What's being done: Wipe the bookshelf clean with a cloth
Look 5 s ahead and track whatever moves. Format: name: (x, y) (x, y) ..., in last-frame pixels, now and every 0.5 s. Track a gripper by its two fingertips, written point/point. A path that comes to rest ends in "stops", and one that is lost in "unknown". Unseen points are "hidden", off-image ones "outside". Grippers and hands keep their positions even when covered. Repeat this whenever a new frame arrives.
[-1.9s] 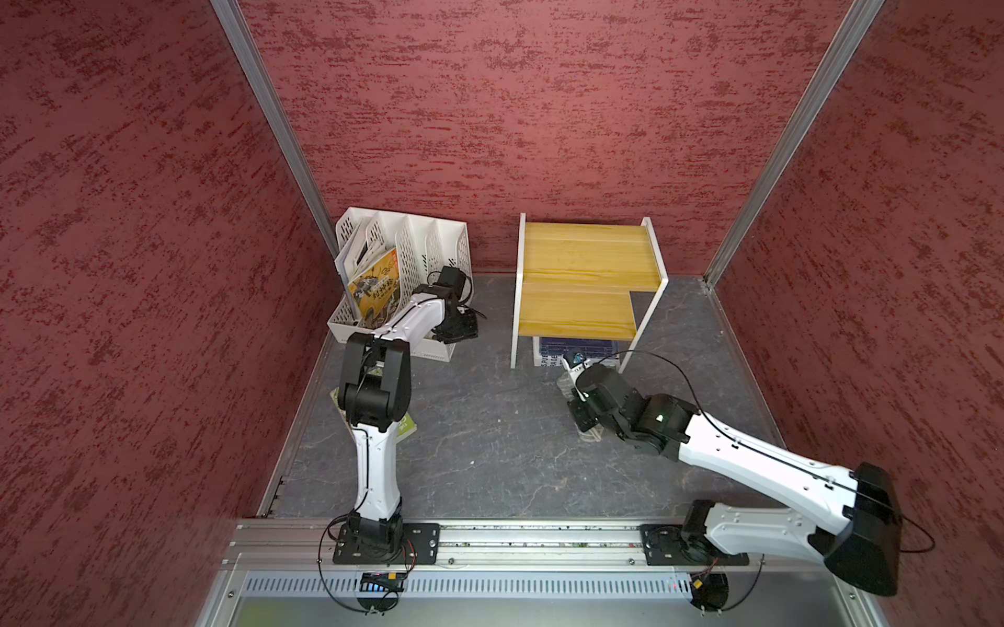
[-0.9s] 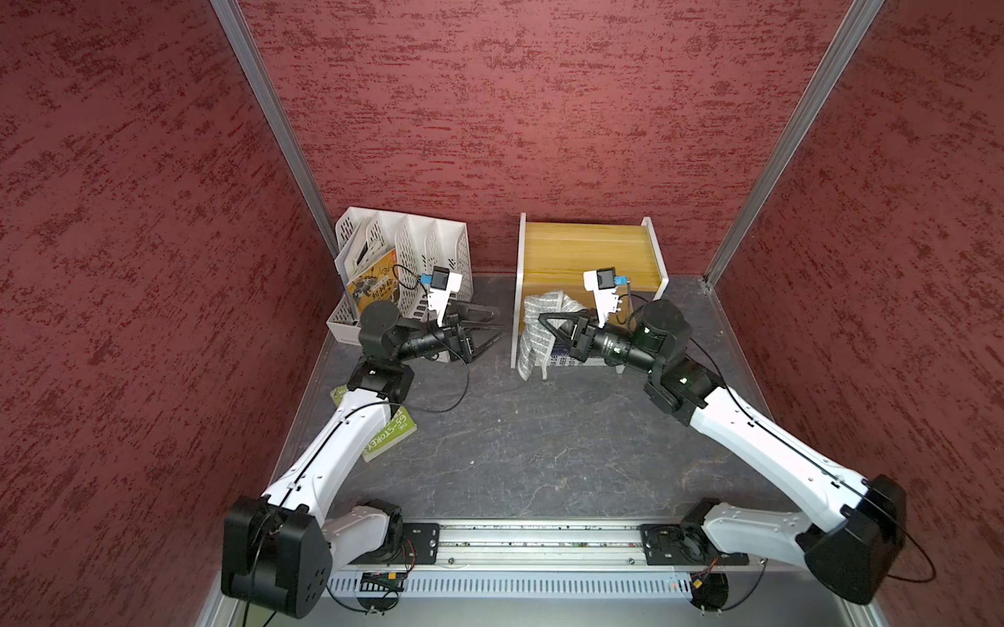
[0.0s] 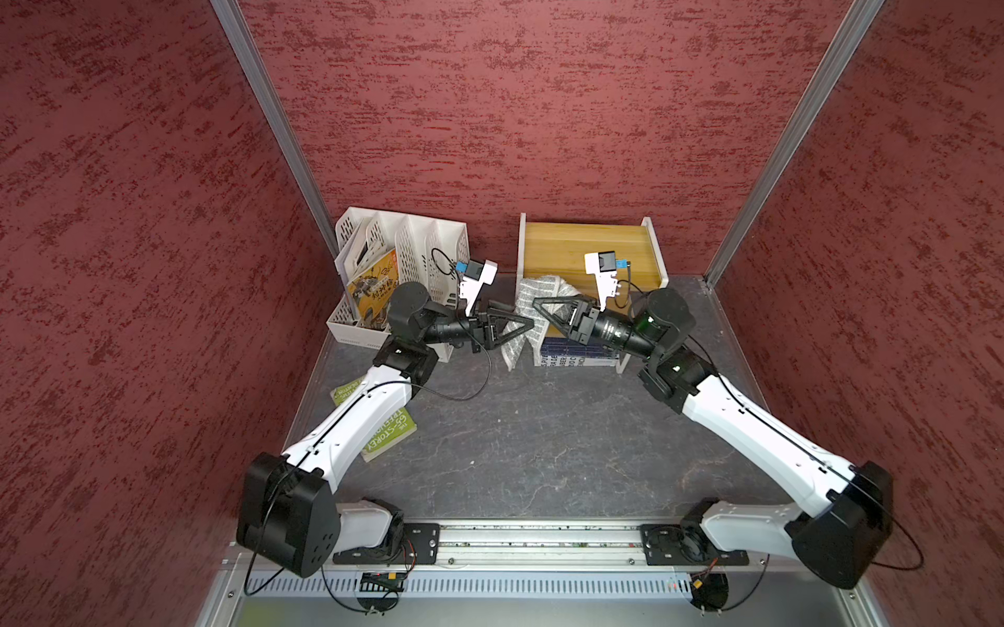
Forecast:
grey striped cloth: (533, 313) (485, 288) (478, 296) (489, 315) (496, 319) (501, 330) (504, 330) (504, 305) (504, 284) (502, 298) (504, 315)
robot's left gripper: (532, 316)/(533, 324) (489, 287)/(490, 288) (457, 308)/(458, 307) (489, 317)/(490, 317) (497, 323)/(498, 322) (507, 329)/(509, 328) (510, 326)/(511, 325) (508, 306)/(509, 306) (506, 273)/(508, 273) (506, 295)/(507, 295) (508, 312)/(510, 312)
robot's right gripper: (534, 301)/(535, 300) (544, 299)/(555, 295) (578, 253)/(609, 250) (584, 274)/(627, 268) (591, 284)/(636, 279) stops

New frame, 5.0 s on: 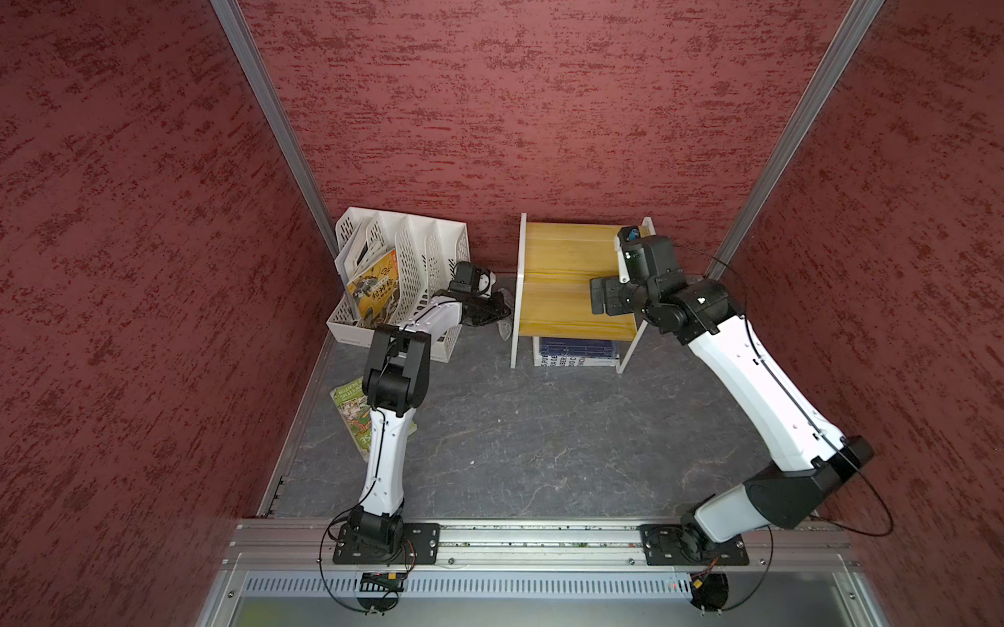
grey striped cloth: (504, 315) (493, 292) (501, 279) (507, 290) (507, 300) (506, 303) (507, 289) (494, 293) (481, 298) (506, 302) (538, 305)
robot's left gripper: (508, 312)/(510, 312) (490, 293)/(492, 292) (504, 279)/(505, 278) (515, 292)/(516, 291) (510, 314)/(512, 314) (514, 304)/(515, 304) (516, 290)/(517, 289) (509, 312)/(510, 311) (481, 299)/(483, 299) (500, 304)/(502, 305) (544, 312)/(544, 314)
robot's right gripper: (593, 290)/(638, 284) (593, 290)/(637, 284) (593, 290)/(637, 284) (593, 290)/(637, 284) (593, 289)/(637, 283) (592, 289)/(637, 283) (592, 289)/(637, 283) (592, 289)/(636, 283) (586, 290)/(629, 284) (563, 295)/(580, 287) (552, 301)/(550, 293)

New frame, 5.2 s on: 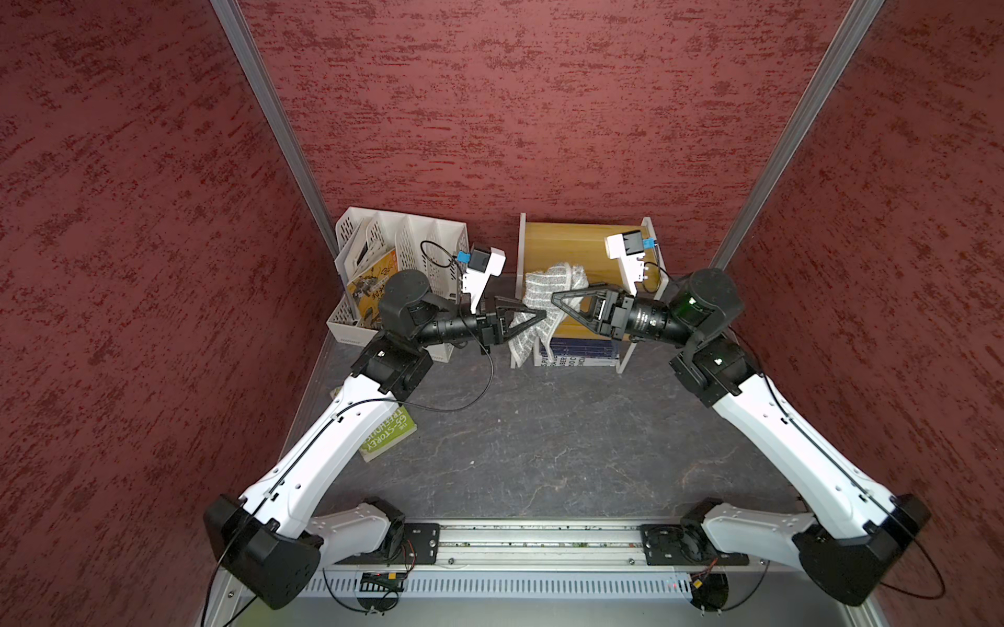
grey striped cloth: (546, 306) (566, 313) (567, 326) (563, 340) (562, 348) (571, 332) (580, 317) (579, 304) (588, 303) (605, 305) (599, 307)
robot's left gripper: (544, 311)/(545, 313) (495, 282)/(511, 297) (481, 264)/(502, 255) (512, 264)/(530, 255) stops
robot's right gripper: (551, 299)/(551, 295) (566, 299)/(567, 299) (570, 335)/(572, 333) (562, 342)/(564, 340) (553, 337)/(554, 335) (552, 316)/(552, 314) (565, 315)/(566, 313) (553, 301)/(554, 299) (560, 292)/(560, 291) (595, 295)/(596, 294) (571, 304)/(572, 303)

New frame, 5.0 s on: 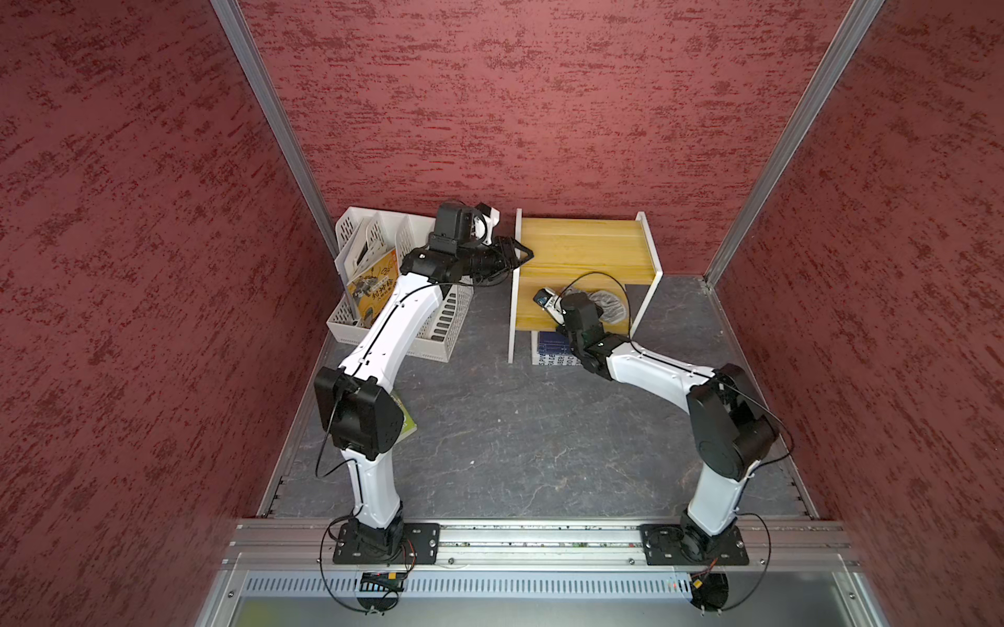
grey striped cloth: (601, 307) (577, 304) (582, 306) (597, 323) (574, 344) (556, 345) (547, 323) (542, 305) (540, 304) (556, 314) (583, 326)
robot's right gripper: (574, 304)/(575, 302) (547, 303)/(548, 302) (561, 301)/(562, 299) (577, 310)/(579, 309) (572, 330)/(574, 329) (560, 336)/(561, 336) (553, 302)/(554, 303) (555, 292)/(556, 293) (546, 291)/(547, 292) (569, 304)/(570, 305) (603, 314)/(605, 315)

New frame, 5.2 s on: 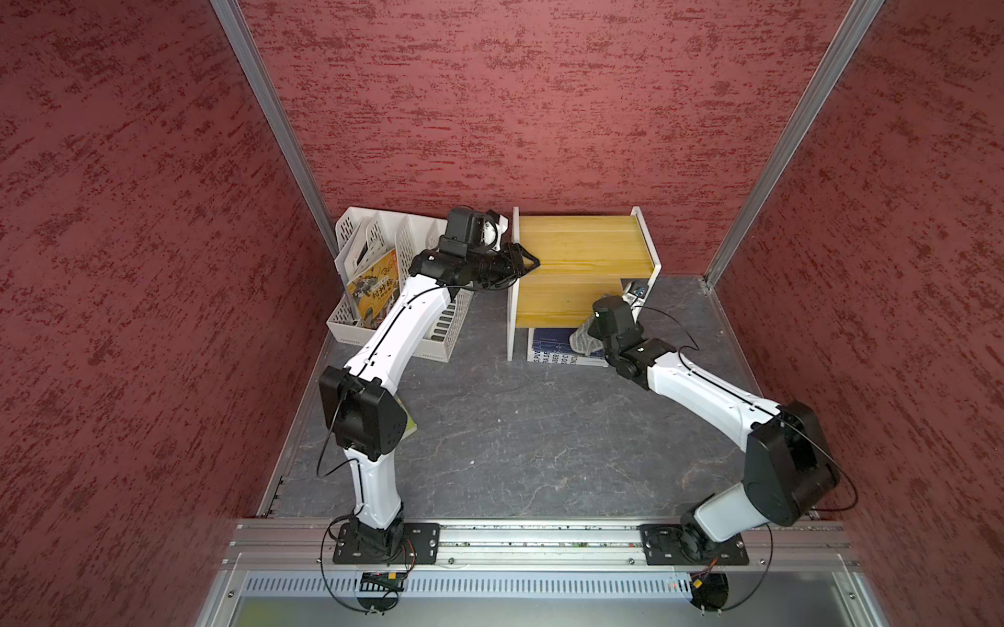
grey striped cloth: (591, 331) (577, 328) (537, 330) (559, 319) (559, 287) (537, 277) (539, 280) (539, 275) (534, 263) (534, 247) (535, 234)
robot's left gripper: (525, 271)/(539, 264) (525, 271)/(539, 265) (524, 273)/(540, 265) (509, 273)/(531, 261) (492, 266)/(510, 254) (502, 276)/(515, 267) (510, 272)/(518, 266) stops
robot's right gripper: (611, 314)/(613, 315) (584, 315)/(586, 316) (536, 319)/(538, 319) (562, 310)/(565, 310) (563, 274)/(565, 273) (540, 262)/(542, 262) (543, 264)/(546, 264) (542, 261)/(544, 261) (534, 246)/(537, 246) (540, 232)/(542, 233) (540, 223)/(542, 223)

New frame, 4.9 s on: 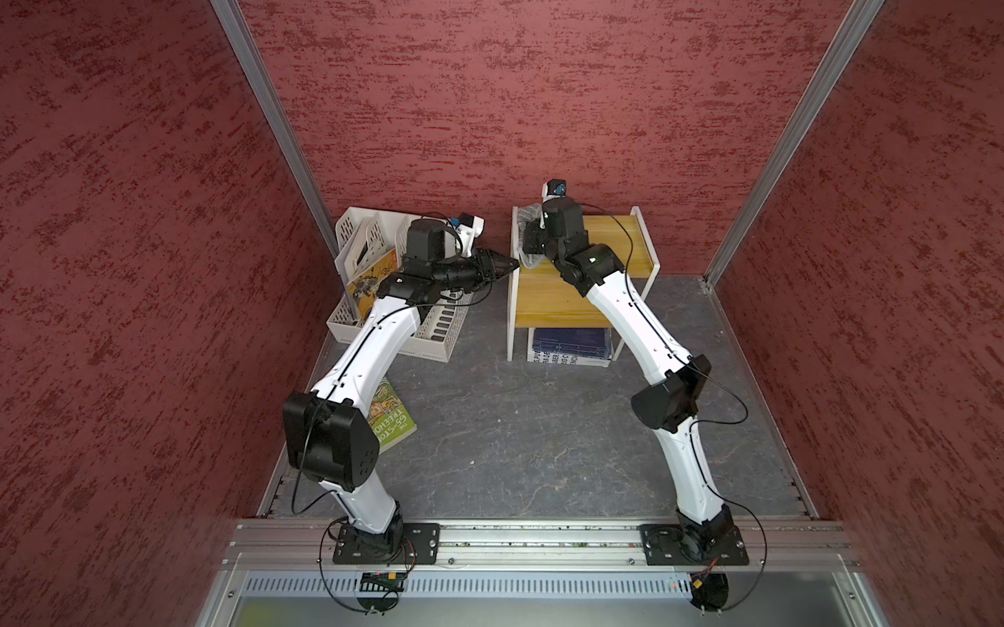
grey striped cloth: (532, 235) (557, 238) (595, 247) (621, 255) (594, 259) (547, 260) (578, 247) (591, 243) (554, 246) (538, 251) (617, 241)
robot's right gripper: (537, 223)/(539, 224) (579, 220)/(581, 220) (631, 224)/(633, 224) (641, 244)/(644, 244) (607, 247)/(610, 247) (536, 247)/(538, 246) (582, 234)/(584, 234) (617, 230)/(619, 230) (554, 235)/(556, 235) (531, 239)/(533, 239) (615, 219)/(618, 219)

